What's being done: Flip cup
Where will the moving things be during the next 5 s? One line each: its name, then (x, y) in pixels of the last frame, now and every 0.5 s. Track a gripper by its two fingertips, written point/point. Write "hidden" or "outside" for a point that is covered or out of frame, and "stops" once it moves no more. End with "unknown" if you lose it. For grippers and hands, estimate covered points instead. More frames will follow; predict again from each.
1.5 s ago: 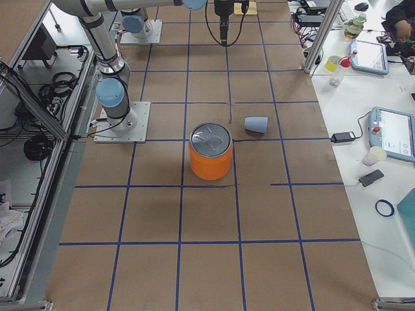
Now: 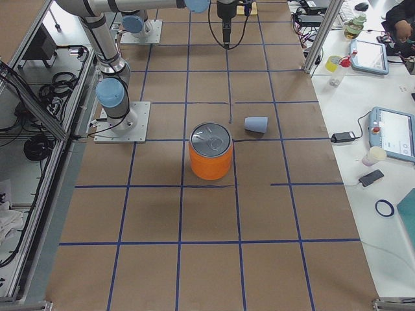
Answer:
light blue cup: (256, 124) (256, 124) (256, 124) (256, 124) (256, 124) (257, 122) (257, 119) (256, 103) (255, 83) (252, 69) (243, 62)
robot's right gripper: (228, 36)/(227, 48) (254, 59)/(253, 72) (266, 91)/(264, 105) (262, 107)/(259, 121) (261, 113)/(258, 126) (260, 119)/(258, 131) (259, 119)/(257, 130) (258, 98)/(262, 109) (253, 76)/(264, 83) (247, 63)/(260, 64) (235, 58)/(248, 56)

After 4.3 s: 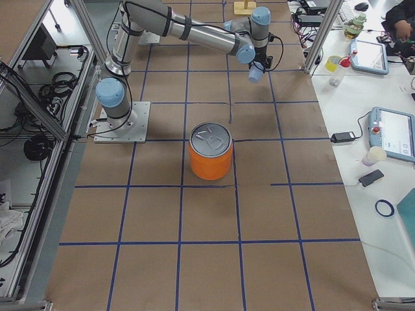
light blue cup: (256, 73) (247, 65) (238, 58) (235, 60) (233, 60) stops
robot's left gripper: outside outside outside outside outside outside outside (231, 0)/(233, 3) (234, 26)/(239, 26) (234, 40)/(240, 38) (233, 49)/(238, 46)
robot's right gripper: (251, 68)/(264, 71) (240, 60)/(253, 59) (232, 58)/(244, 56) (229, 61)/(241, 59) (226, 59)/(241, 58) (229, 52)/(244, 52) (223, 41)/(241, 44) (218, 37)/(235, 43) (221, 31)/(231, 41) (227, 26)/(227, 38) (229, 27)/(227, 39)

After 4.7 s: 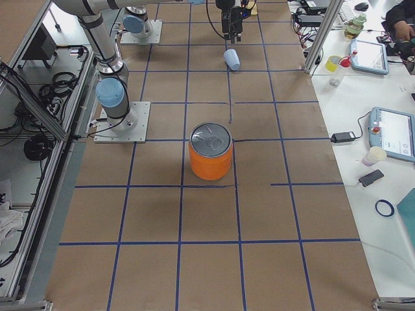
light blue cup: (231, 60) (231, 60) (231, 60) (231, 60) (232, 59) (237, 54) (242, 50) (248, 43) (247, 36) (244, 30) (249, 24)
robot's left gripper: (233, 44)/(239, 42) (234, 50)/(239, 47) (233, 52)/(238, 48) (231, 54)/(237, 51) (232, 57)/(237, 54) (237, 55)/(238, 55) (244, 49)/(245, 48) (251, 41)/(252, 41) (251, 36)/(252, 36) (244, 28)/(244, 29) (247, 18)/(247, 19)

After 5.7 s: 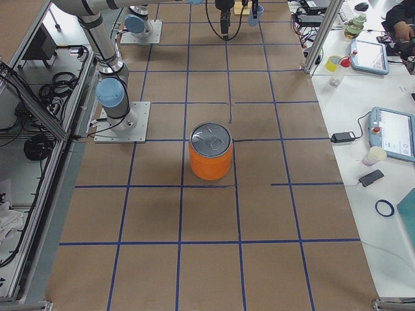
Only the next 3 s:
light blue cup: (255, 16) (254, 20) (252, 24) stops
robot's left gripper: (255, 19)/(255, 20) (256, 22)/(256, 23) (253, 25)/(253, 26) (253, 21)/(254, 27) (248, 10)/(249, 18) outside outside

